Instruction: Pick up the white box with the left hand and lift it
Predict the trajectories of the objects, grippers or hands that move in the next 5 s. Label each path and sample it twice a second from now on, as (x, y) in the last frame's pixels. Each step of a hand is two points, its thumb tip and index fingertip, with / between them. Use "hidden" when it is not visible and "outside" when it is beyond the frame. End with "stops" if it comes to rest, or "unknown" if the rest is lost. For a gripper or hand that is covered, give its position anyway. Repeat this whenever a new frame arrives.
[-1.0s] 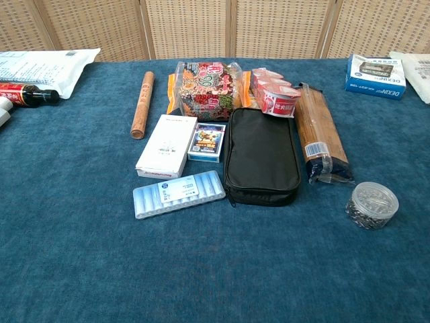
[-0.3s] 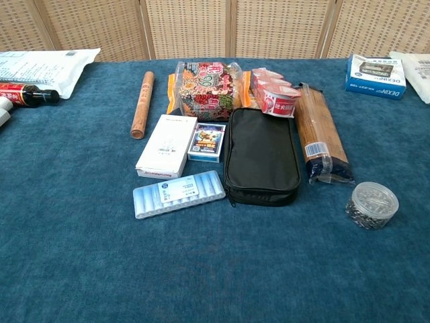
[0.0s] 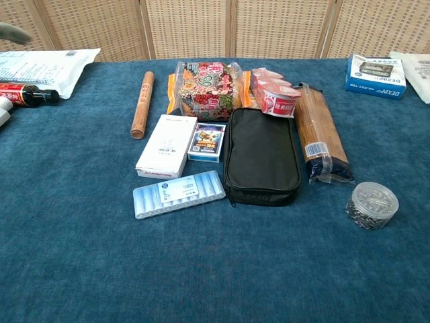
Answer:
white box: (167, 146) (167, 146) (167, 146) (167, 146) (167, 146) (168, 146) (166, 148) (149, 152) (139, 150) (137, 105) (138, 51)
wooden cylinder: (142, 105) (142, 105) (142, 105) (142, 105) (142, 105) (142, 105) (140, 105) (131, 104) (121, 104) (117, 104) (116, 104)
silver robot hand: (0, 104)/(31, 40) (71, 150)/(129, 85) (103, 163)/(161, 106) (119, 160)/(181, 111) (129, 165)/(194, 125) (139, 168)/(204, 133) (138, 172)/(205, 138) (128, 177)/(192, 140) (124, 175)/(176, 142) (127, 133)/(167, 97) (130, 81)/(165, 33)

